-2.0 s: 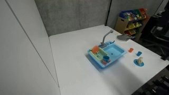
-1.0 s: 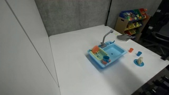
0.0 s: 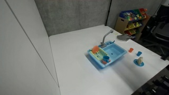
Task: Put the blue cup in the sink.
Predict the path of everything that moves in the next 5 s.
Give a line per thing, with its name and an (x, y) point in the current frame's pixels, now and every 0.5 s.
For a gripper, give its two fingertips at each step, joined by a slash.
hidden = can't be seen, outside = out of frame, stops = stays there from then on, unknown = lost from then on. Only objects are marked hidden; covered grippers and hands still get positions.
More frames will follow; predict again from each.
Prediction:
gripper: (161, 29)/(149, 31) (158, 35)/(147, 35) (156, 42)/(145, 42) (156, 46)/(145, 46) (156, 47)/(145, 47) (153, 49)/(143, 49) (150, 50)/(140, 49) (149, 51)/(140, 50) (148, 52)/(139, 51) (147, 53)/(138, 51) (145, 53)/(137, 51)

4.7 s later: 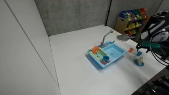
small blue cup: (139, 54) (139, 54) (139, 54) (138, 53) (137, 50) (133, 48) (130, 46) (129, 46) (128, 46) (122, 46) (118, 48)
gripper: (146, 53)/(138, 51) (144, 53)/(136, 52) (143, 54)/(136, 53) (141, 53)/(137, 53) (140, 50)/(136, 50) (137, 46)/(133, 46) (132, 45)/(128, 45) (130, 45)/(127, 46) (129, 46)/(126, 46) (124, 45)/(120, 46) (119, 46)/(116, 47)

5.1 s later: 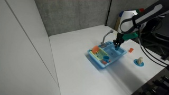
small blue cup: (117, 48) (116, 49) (115, 50) (115, 51) (114, 51) stops
gripper: (119, 47)/(116, 47) (117, 48)/(114, 49) (116, 49)/(114, 50) (116, 50)/(114, 51) (116, 50)/(113, 51) (116, 50)/(113, 51) (116, 50)/(113, 51) (117, 49)/(112, 51) (117, 47)/(112, 49) (119, 44)/(113, 46) (124, 42)/(118, 44)

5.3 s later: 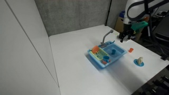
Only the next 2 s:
gripper: (129, 39)/(122, 42) (138, 33)/(130, 36) (148, 24)/(139, 28) (154, 16)/(145, 18) (158, 14)/(150, 15)

